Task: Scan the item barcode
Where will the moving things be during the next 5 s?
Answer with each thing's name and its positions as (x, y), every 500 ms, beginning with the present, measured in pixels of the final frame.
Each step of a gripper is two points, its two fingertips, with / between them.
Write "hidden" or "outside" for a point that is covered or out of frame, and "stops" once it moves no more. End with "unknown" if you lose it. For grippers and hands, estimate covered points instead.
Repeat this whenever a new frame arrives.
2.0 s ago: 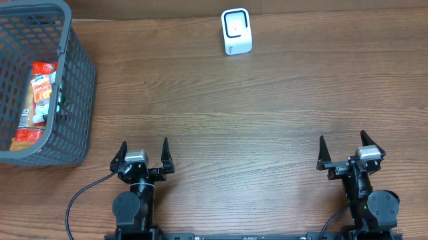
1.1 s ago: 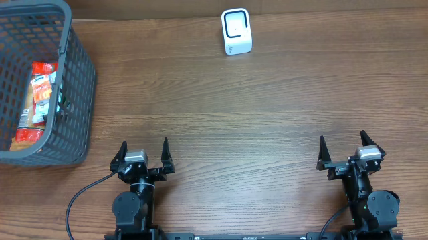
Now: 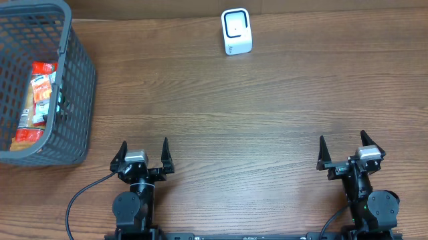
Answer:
robot's left gripper: (128, 142)/(163, 140) (128, 142)/(163, 140) (128, 142)/(163, 140) (128, 142)/(163, 140) (128, 142)/(163, 140) (128, 142)/(163, 140) (128, 142)/(163, 140) (135, 140)/(169, 141) (149, 153)/(182, 158) (138, 123)/(177, 129) (71, 61)/(118, 56)

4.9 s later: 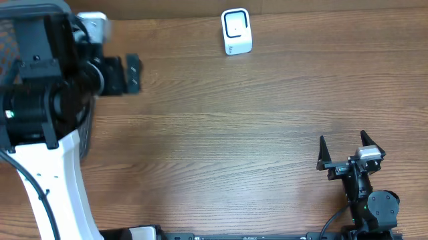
teal and orange tissue pack: hidden (44, 94) (44, 94) (44, 94) (44, 94) (44, 94) (44, 94) (44, 94) (45, 93) (40, 85) (20, 67)
robot's left gripper: (95, 67)/(140, 66) outside/(24, 57) outside/(15, 76) (19, 104)/(46, 88) (32, 102)/(57, 88) (42, 97)/(67, 84) (42, 99)/(67, 86) (47, 104)/(71, 91) (54, 101)/(67, 95) (47, 97)/(60, 90) (23, 79)/(37, 70)

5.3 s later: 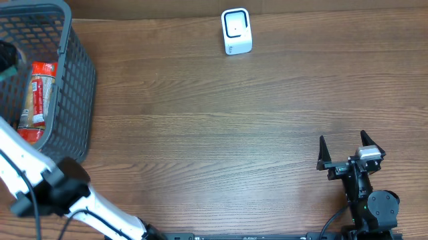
teal and orange tissue pack: (3, 57) (43, 43) (137, 59) (209, 95) (230, 112) (235, 115) (238, 118) (238, 119) stops
robot's left gripper: outside/(9, 49) (36, 55)/(58, 45) (134, 64)/(155, 61) (202, 109)/(220, 106) (222, 127)/(238, 123) (229, 128)/(245, 126) (228, 131)/(250, 127) (224, 129)/(255, 126) (217, 104)/(252, 104) (214, 108)/(248, 110) (221, 108)/(248, 111)

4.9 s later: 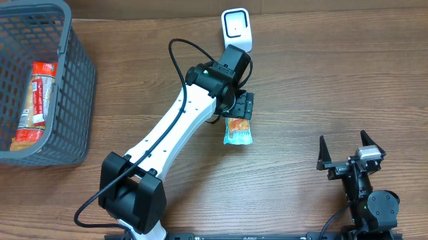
robot's left gripper: (219, 109)/(248, 111) (219, 108)/(252, 110) (89, 33)/(128, 16) outside outside/(25, 76) (20, 103)/(53, 99) (28, 104)/(59, 103) (39, 107)/(67, 103) (37, 95)/(63, 86) (28, 98)/(57, 90) (23, 104)/(53, 98)

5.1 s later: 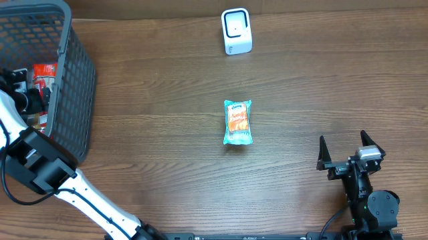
long red-ended spaghetti packet: (41, 108) (40, 104) (40, 100) (57, 100) (102, 105) (146, 110) (177, 119) (189, 134) (192, 139) stops
robot's left gripper: (25, 107)/(55, 101) (42, 108)/(53, 105) (42, 107)/(50, 104) (36, 72)/(37, 71) (1, 29)/(3, 29) (123, 71)/(124, 71) (186, 118)/(187, 118) (191, 131)/(193, 131) (180, 140)/(203, 138) (174, 116)/(202, 114) (121, 103)/(154, 95)

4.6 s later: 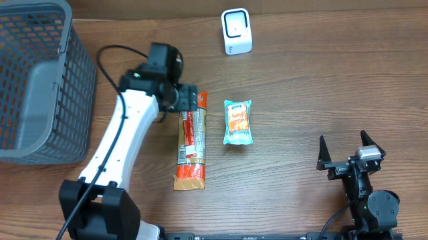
robot's left gripper: (166, 105)/(195, 104) (115, 104)/(148, 95) stops
robot's right gripper: (322, 138)/(361, 131) (322, 138)/(361, 131) (322, 138)/(361, 131) (318, 138)/(353, 133) (339, 125)/(380, 120) (315, 88)/(338, 89) (267, 110)/(280, 109) (245, 119)/(257, 117) (243, 118)/(255, 116) (242, 116)/(254, 116) (238, 120)/(248, 119)

